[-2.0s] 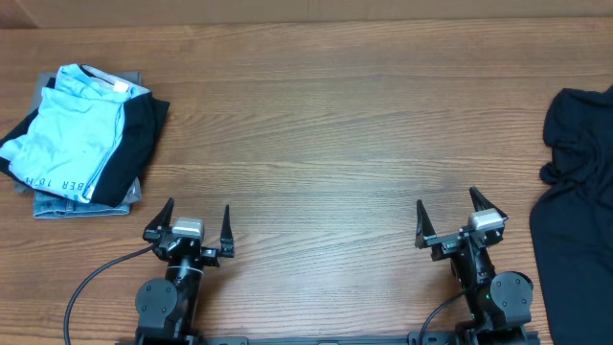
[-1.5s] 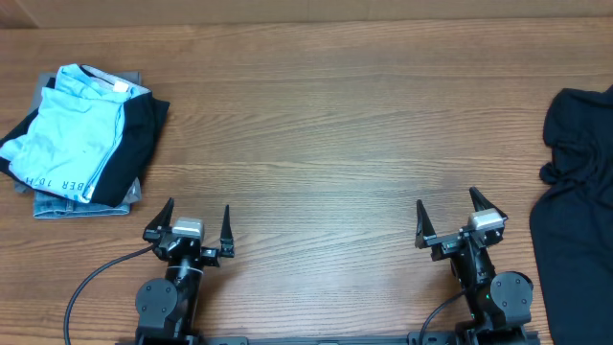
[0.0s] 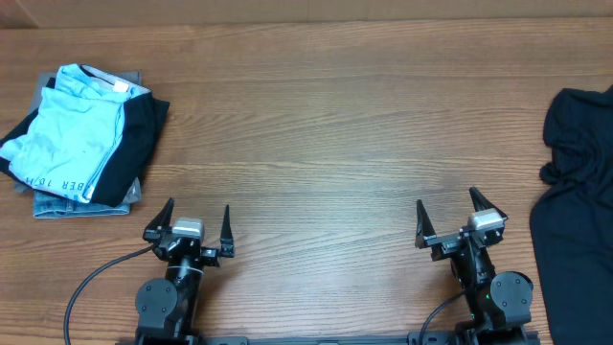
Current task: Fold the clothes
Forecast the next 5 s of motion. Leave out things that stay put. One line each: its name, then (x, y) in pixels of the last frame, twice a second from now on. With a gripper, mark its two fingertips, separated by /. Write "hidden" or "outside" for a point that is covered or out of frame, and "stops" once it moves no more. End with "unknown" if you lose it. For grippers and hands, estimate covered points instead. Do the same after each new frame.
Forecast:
black t-shirt: (594, 220) (594, 220) (594, 220) (594, 220) (594, 220) (594, 220) (594, 220) (594, 220) (594, 220) (594, 220) (586, 207)
robot's right gripper: (420, 198)/(469, 187) (420, 198)/(469, 187) (420, 198)/(469, 187) (421, 198)/(470, 187) (446, 185)/(503, 174) (471, 111)/(537, 113) (551, 91)/(608, 113) (572, 121)/(605, 146) (563, 136)/(587, 152) (548, 158)/(570, 172) (553, 149)/(553, 149)

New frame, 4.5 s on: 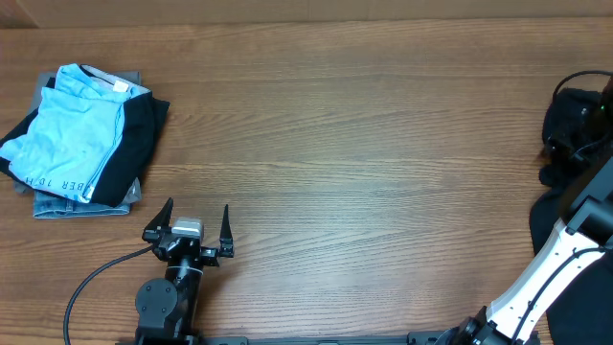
black t-shirt: (594, 220) (586, 207) (526, 184) (390, 154) (340, 162) stops
robot's right gripper: (548, 158)/(570, 172) (553, 149)/(553, 149) (426, 92)/(427, 92) (267, 140)/(267, 140) (227, 174)/(266, 154) (336, 121)/(384, 120) (425, 141)/(469, 156) (438, 196)/(484, 211) (433, 208)/(462, 218) (431, 205)/(451, 209) (437, 214)/(451, 216)

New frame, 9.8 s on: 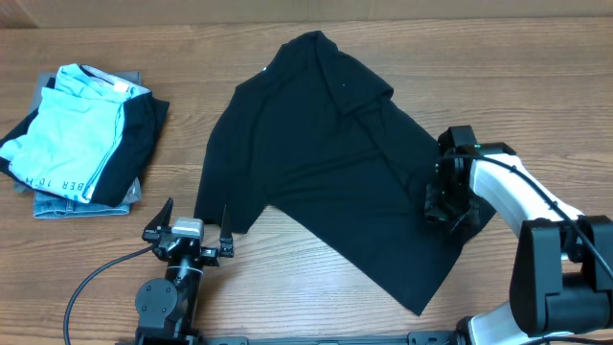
black t-shirt: (338, 165) (338, 165) (338, 165) (338, 165) (338, 165) (338, 165) (345, 163) (352, 162) (370, 152) stops
robot's right gripper: (434, 220)/(449, 222) (435, 220)/(451, 223) (437, 220)/(447, 221) (441, 222)/(444, 222) (436, 225)/(450, 227) (443, 226)/(443, 226) (447, 208)/(448, 209) (494, 141)/(494, 141) (551, 102)/(555, 104) (539, 91)/(580, 112) (496, 135)/(497, 135)

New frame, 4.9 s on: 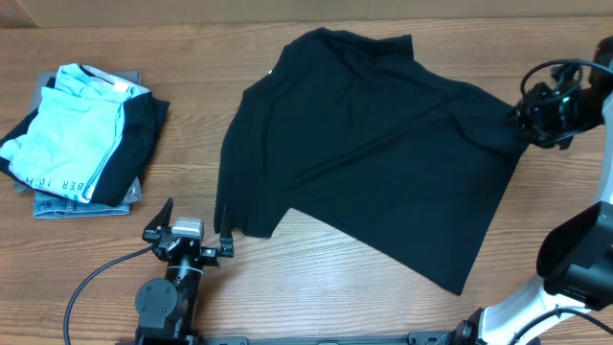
black t-shirt: (374, 149) (374, 149) (374, 149) (374, 149) (376, 149) (381, 151) (393, 152) (398, 152) stops
robot's left gripper: (172, 202)/(224, 207) (172, 202)/(224, 207) (172, 202)/(224, 207) (172, 202)/(224, 207) (172, 202)/(224, 207) (172, 202)/(224, 207) (172, 202)/(224, 207) (172, 202)/(224, 207) (172, 202)/(224, 206) (201, 196)/(250, 216) (206, 188)/(255, 190)
robot's right gripper: (501, 127)/(511, 135) (450, 180)/(450, 180) (462, 218)/(462, 218) (453, 243)/(453, 243) (459, 248)/(459, 248) (462, 247)/(462, 247) (497, 247)/(497, 247) (520, 233)/(520, 233) (459, 187)/(466, 194) (430, 172)/(464, 199) (430, 172)/(464, 198)

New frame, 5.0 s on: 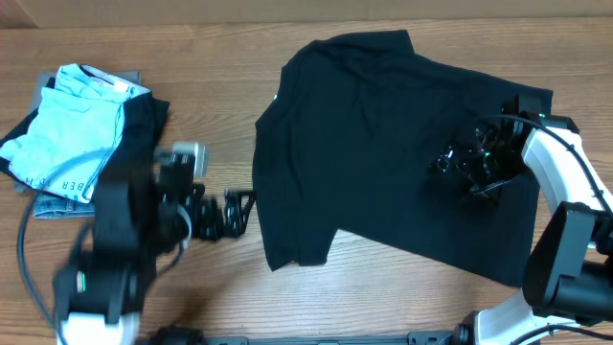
black t-shirt: (398, 152) (398, 152) (398, 152) (398, 152) (390, 156) (377, 163) (372, 166) stops
robot's left gripper: (206, 188)/(255, 190) (243, 194)/(255, 191) (269, 209)/(269, 209) (267, 214)/(267, 214) (264, 214)/(265, 214) (235, 227)/(235, 227) (228, 220)/(229, 220) (234, 186)/(265, 182) (255, 184)/(259, 183) (256, 194)/(258, 193) (252, 198)/(254, 198)
robot's right gripper: (430, 172)/(464, 198) (430, 172)/(464, 198) (430, 172)/(464, 198) (430, 172)/(464, 198) (430, 172)/(464, 198) (430, 172)/(464, 198) (430, 172)/(464, 198) (430, 172)/(464, 198) (443, 207)/(443, 207) (467, 249)/(467, 249) (479, 246)/(479, 246)

